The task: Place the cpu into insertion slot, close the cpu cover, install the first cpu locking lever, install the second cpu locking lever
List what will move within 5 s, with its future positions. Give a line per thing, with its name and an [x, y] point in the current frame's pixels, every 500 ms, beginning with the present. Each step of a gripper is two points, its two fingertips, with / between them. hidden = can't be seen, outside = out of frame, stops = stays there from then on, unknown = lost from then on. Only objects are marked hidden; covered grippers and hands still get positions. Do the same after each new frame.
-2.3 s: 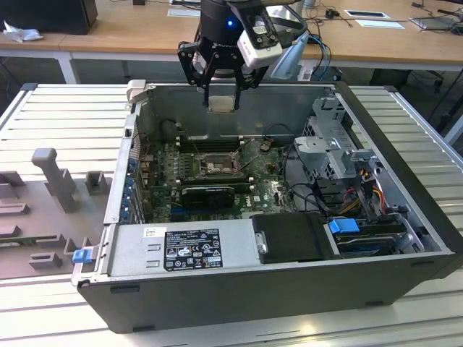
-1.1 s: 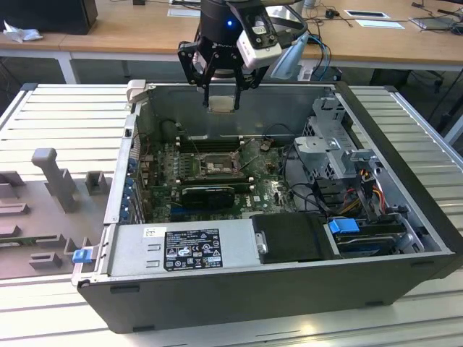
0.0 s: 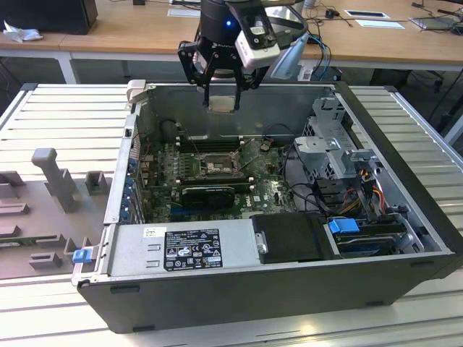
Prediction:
gripper: [235, 108]/[209, 105] [235, 108]/[210, 105] [236, 109]/[210, 105] [236, 110]/[211, 105] [237, 111]/[213, 105] [237, 112]/[214, 104] [238, 114]/[215, 105] [238, 116]/[217, 106] [237, 117]/[218, 106] [237, 119]/[219, 108] [237, 121]/[220, 109]

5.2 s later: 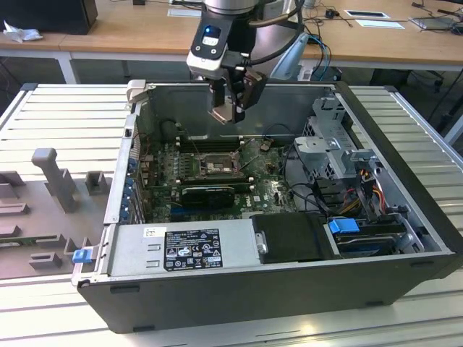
silver CPU chip: [225, 113] [224, 114] [223, 115] [222, 117] [221, 121] [221, 125] [221, 130] [220, 134] [220, 139] [220, 143] [222, 145]
gripper: [237, 122]/[221, 109] [236, 124]/[221, 110] [233, 124]/[219, 111] [232, 126]/[219, 112] [231, 131]/[221, 116] [229, 136]/[222, 120] [228, 140]/[223, 125] [226, 145]/[222, 129] [225, 150]/[222, 134] [225, 154]/[222, 139] [227, 157]/[224, 141]

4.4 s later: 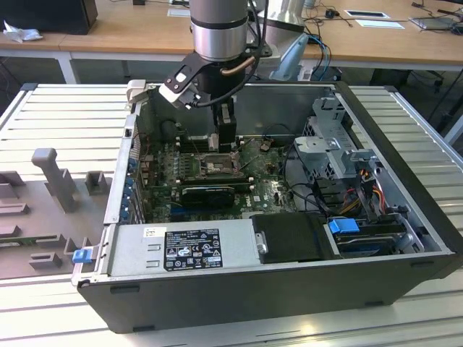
silver CPU chip: [219, 142] [222, 145] [224, 146] [220, 148] [218, 151] [218, 154] [218, 157] [218, 160] stops
gripper: [225, 154]/[222, 138] [226, 157]/[223, 141] [229, 157]/[226, 141] [225, 158]/[222, 143] [223, 161]/[220, 146] [222, 164]/[220, 149] [222, 168]/[219, 152] [221, 171]/[219, 155] stops

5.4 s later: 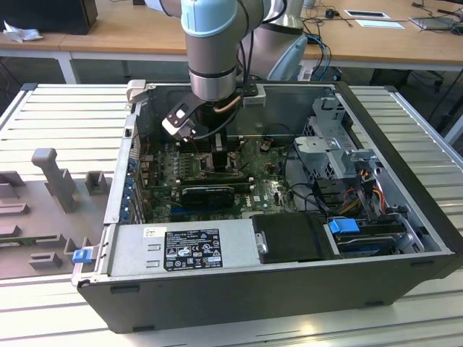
gripper: [220, 172]/[218, 158] [220, 173]/[218, 158] [220, 173]/[218, 159] [220, 174]/[218, 158] [220, 173]/[218, 156] [220, 169]/[219, 158] [219, 162]/[219, 161] [219, 160]/[219, 160] [219, 159]/[219, 159] stops

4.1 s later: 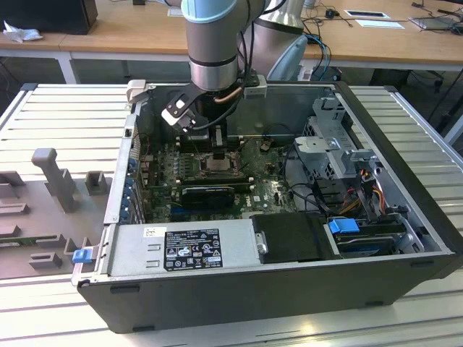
gripper: [219, 159]/[219, 159] [220, 158]/[220, 158] [222, 156]/[222, 156] [223, 152]/[223, 152] [226, 147]/[226, 147] [231, 141]/[231, 141] [238, 141]/[238, 141] [247, 141]/[247, 141] [258, 142]/[258, 142] [264, 143]/[264, 143] [265, 148]/[265, 148]

